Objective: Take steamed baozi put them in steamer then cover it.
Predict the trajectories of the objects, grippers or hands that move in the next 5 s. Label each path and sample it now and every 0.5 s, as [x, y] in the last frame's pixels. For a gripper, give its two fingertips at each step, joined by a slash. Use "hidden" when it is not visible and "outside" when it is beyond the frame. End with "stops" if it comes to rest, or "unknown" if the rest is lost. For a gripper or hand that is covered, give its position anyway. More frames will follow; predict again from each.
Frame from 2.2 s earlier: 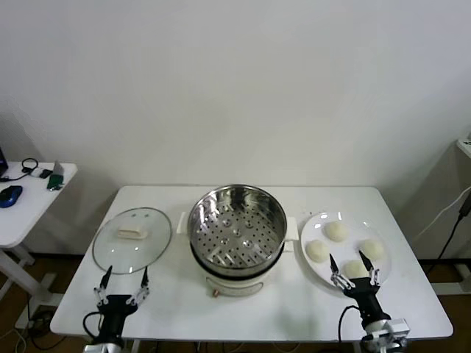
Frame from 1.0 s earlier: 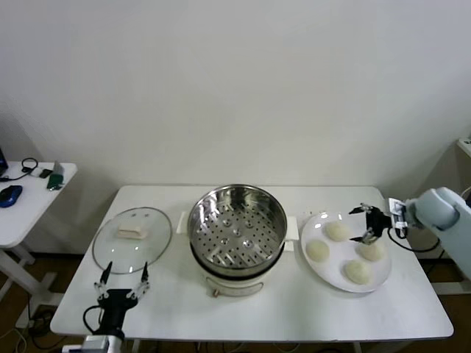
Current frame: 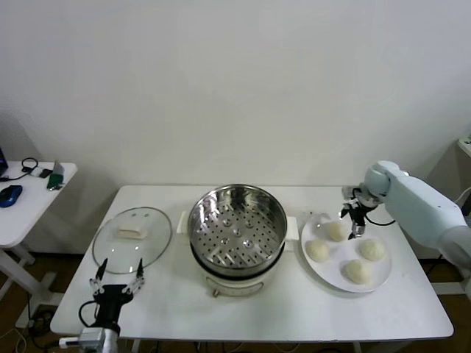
white baozi: [336, 231] [336, 230] [336, 228] [331, 211] [306, 180] [267, 177] [241, 200] [240, 205] [239, 210] stops
robot's left gripper: [106, 259]/[140, 258] [104, 261]/[137, 260] [102, 262]/[136, 262] [100, 263]/[134, 262] [103, 266]/[137, 265] [103, 266]/[138, 265] [98, 268]/[133, 267] [97, 270]/[132, 269] [96, 270]/[131, 269] [97, 271]/[132, 271] [97, 275]/[132, 274]
robot's right gripper: [339, 218]/[346, 240] [334, 219]/[341, 240] [336, 220]/[341, 237] [328, 197]/[337, 214] [290, 161]/[309, 173] [242, 180]/[266, 184] [230, 206]/[253, 207] [227, 212]/[254, 213] [236, 198]/[264, 201] [292, 182]/[316, 200] [331, 213]/[346, 237]

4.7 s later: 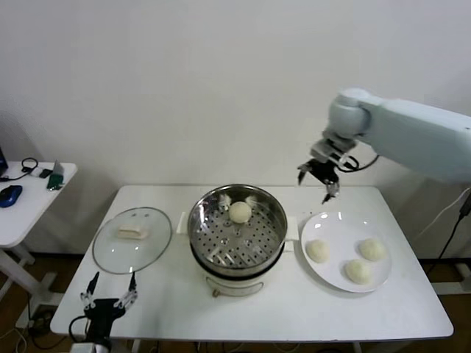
white baozi: [317, 251] [317, 251] [317, 251] [317, 251] [317, 247] [318, 231] [311, 197] [266, 171] [229, 200] [218, 223] [212, 235]
robot's left gripper: [98, 272]/[133, 271] [95, 277]/[130, 276] [93, 280]/[128, 278] [92, 280]/[127, 278] [92, 280]/[127, 278] [92, 279]/[127, 277] [101, 274]/[136, 274] [106, 273]/[140, 273] [106, 268]/[140, 269] stops
robot's right gripper: [315, 191]/[335, 213] [334, 224]/[346, 249] [323, 234]/[331, 257] [315, 238]/[323, 261] [316, 240]/[323, 260] [318, 230]/[324, 248] [305, 177]/[310, 196] [255, 167]/[260, 187] [224, 199]/[230, 219] [213, 221]/[220, 241] [212, 221]/[220, 245]

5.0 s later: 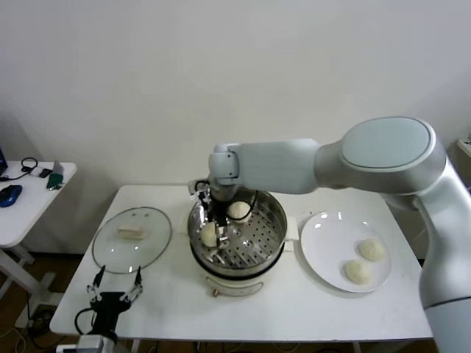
white baozi: [358, 271] [358, 271] [358, 271] [358, 271] [358, 271] [358, 271] [351, 254] [340, 225] [302, 223] [258, 228] [242, 250]
robot's left gripper: [104, 266]/[139, 266] [104, 264]/[138, 264] [101, 263]/[135, 263] [98, 269]/[133, 268] [99, 272]/[134, 272] [98, 274]/[133, 274] [98, 273]/[133, 273] [99, 273]/[134, 273] stops
robot's right gripper: [212, 221]/[220, 245] [237, 202]/[249, 226] [311, 209]/[326, 235] [354, 237]/[368, 264] [356, 253]/[370, 279] [352, 259]/[365, 284] [351, 258]/[362, 279] [330, 215]/[348, 232] [283, 201]/[308, 207] [239, 229]/[265, 227] [229, 258]/[255, 252]

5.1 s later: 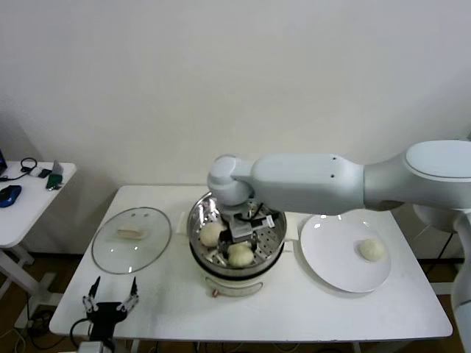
white baozi: [372, 249] [372, 249] [372, 249] [372, 249] [372, 249] [372, 249] [372, 249] [371, 249] [368, 244] [352, 217] [314, 180]
robot's left gripper: [99, 277]/[134, 276] [100, 277]/[134, 276] [101, 275]/[135, 275] [102, 267]/[137, 268] [102, 262]/[137, 263] [102, 262]/[137, 263] [100, 264]/[135, 264] [100, 265]/[135, 265] [101, 266]/[136, 266] [105, 263]/[140, 263] [109, 257]/[144, 258]
robot's right gripper: [230, 261]/[256, 254] [230, 265]/[260, 257] [232, 241]/[263, 236] [274, 192]/[302, 206] [345, 195]/[363, 218] [371, 220]/[384, 244] [370, 233]/[381, 257] [366, 239]/[377, 262] [367, 239]/[376, 258] [348, 204]/[353, 223] [302, 163]/[303, 182]

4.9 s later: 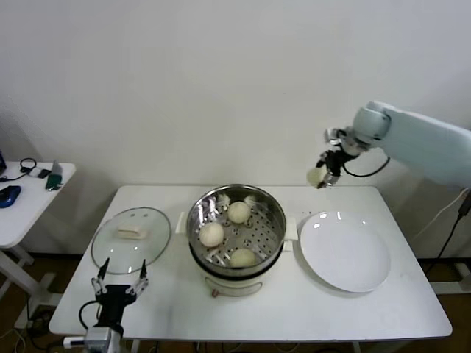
white baozi: [317, 176] [300, 193] [282, 210] [264, 227] stops
robot's left gripper: [108, 258]/[143, 259] [109, 254]/[144, 255] [108, 255]/[143, 257] [107, 257]/[142, 259] [108, 256]/[142, 258] [108, 250]/[143, 252] [108, 243]/[143, 245] [107, 236]/[142, 241] [107, 230]/[137, 244] [125, 222]/[135, 241] [137, 218]/[138, 237]
robot's right gripper: [312, 167]/[313, 186] [278, 182]/[279, 202] [269, 211]/[270, 232] [264, 219]/[267, 239] [263, 215]/[266, 240] [258, 197]/[261, 223] [269, 168]/[262, 195] [307, 162]/[288, 183] [342, 181]/[317, 193] [368, 205]/[342, 212] [376, 213]/[349, 219]

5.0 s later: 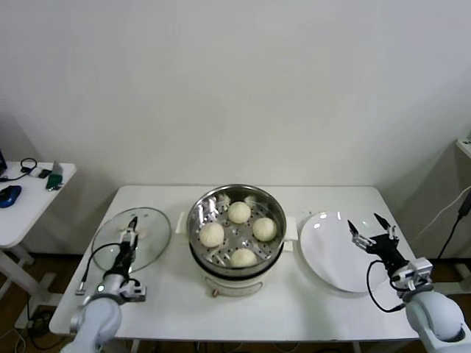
glass lid with white handle: [132, 240] [132, 240] [133, 237] [132, 235] [126, 230] [118, 221] [113, 210] [138, 205] [186, 211] [219, 210] [226, 217]
robot's left gripper: [137, 218]/[138, 237] [133, 213]/[132, 231] [134, 207]/[134, 223] [136, 215]/[136, 220] [131, 212]/[131, 214] [117, 202]/[118, 203] [107, 191]/[108, 193] [138, 179]/[139, 181] [186, 185]/[187, 187] [225, 182]/[226, 185] [242, 189]/[242, 192]
robot's right gripper: [376, 213]/[349, 219] [378, 218]/[351, 224] [378, 222]/[350, 229] [374, 222]/[347, 229] [376, 222]/[348, 230] [376, 221]/[349, 229] [373, 219]/[346, 228] [365, 221]/[339, 229] [365, 225]/[340, 234] [372, 229]/[346, 237] [376, 228]/[350, 237]

